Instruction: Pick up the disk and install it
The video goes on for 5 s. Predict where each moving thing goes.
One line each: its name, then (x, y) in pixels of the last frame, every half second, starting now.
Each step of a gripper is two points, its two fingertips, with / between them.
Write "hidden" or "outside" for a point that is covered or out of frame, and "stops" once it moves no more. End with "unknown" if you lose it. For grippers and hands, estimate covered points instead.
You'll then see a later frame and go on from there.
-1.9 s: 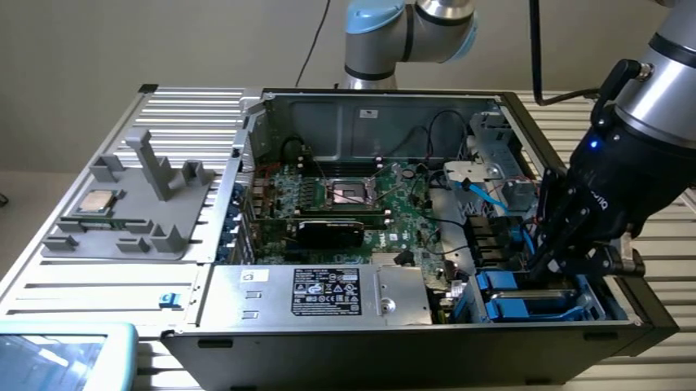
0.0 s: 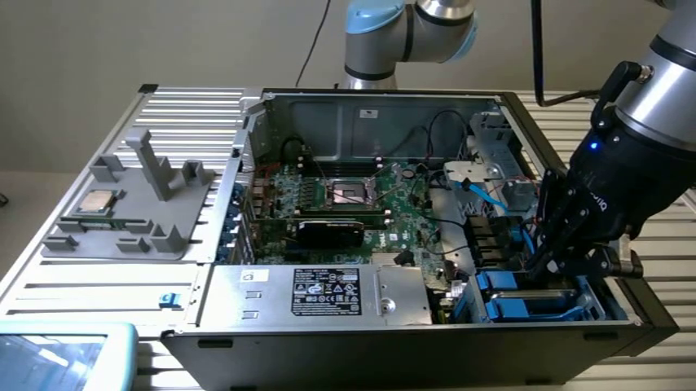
gripper: (539, 278)/(537, 273) (541, 282)/(535, 270) (547, 288)/(534, 258) (558, 289)/(536, 244) (567, 290)/(538, 231) (569, 294)/(537, 230) (571, 304)/(539, 238) (569, 309)/(537, 242) (577, 324)/(543, 252) (586, 310)/(549, 238) (592, 291)/(553, 222)

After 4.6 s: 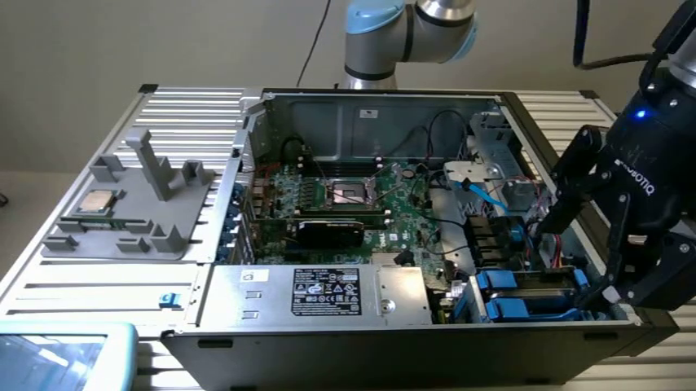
gripper: (588, 306)/(550, 235) (591, 287)/(552, 220) (583, 271)/(546, 209) (583, 271)/(546, 209) (583, 271)/(546, 209) (583, 271)/(546, 209) (583, 271)/(546, 209) (576, 271)/(540, 209) (572, 273)/(537, 211) (581, 279)/(543, 218) (581, 282)/(541, 221)

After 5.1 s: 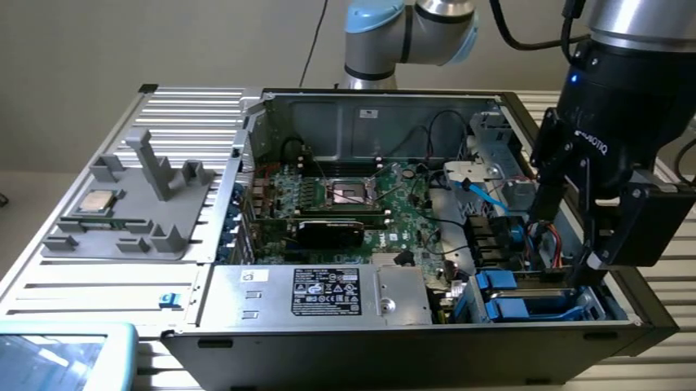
gripper: (580, 282)/(541, 222) (578, 282)/(539, 222) (571, 283)/(534, 223) (557, 277)/(524, 220) (548, 267)/(517, 214) (548, 269)/(517, 217) (543, 273)/(517, 228) (538, 276)/(517, 239) stops

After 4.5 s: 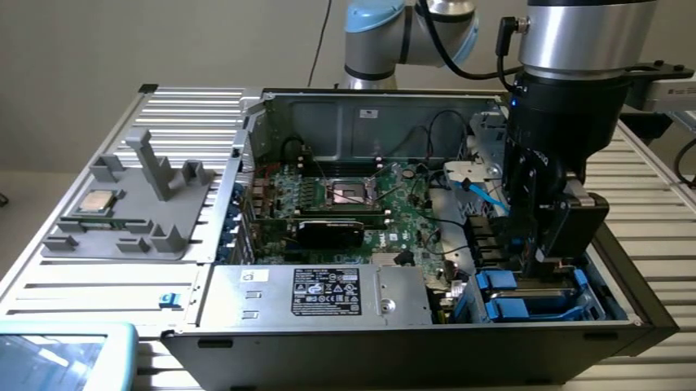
gripper: (535, 276)/(515, 240) (533, 275)/(516, 243) (533, 274)/(516, 244) (533, 273)/(517, 243) (534, 271)/(517, 241) (535, 271)/(518, 241) (532, 268)/(519, 245) (532, 268)/(519, 244) (531, 266)/(518, 244) (526, 259)/(519, 246) (523, 255)/(517, 243)

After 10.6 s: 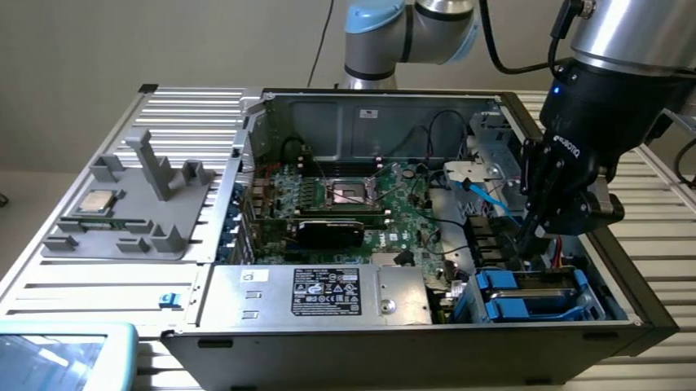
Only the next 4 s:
gripper: (529, 251)/(527, 247) (529, 251)/(527, 247) (529, 251)/(527, 247) (532, 257)/(530, 252) (535, 266)/(532, 262) stops

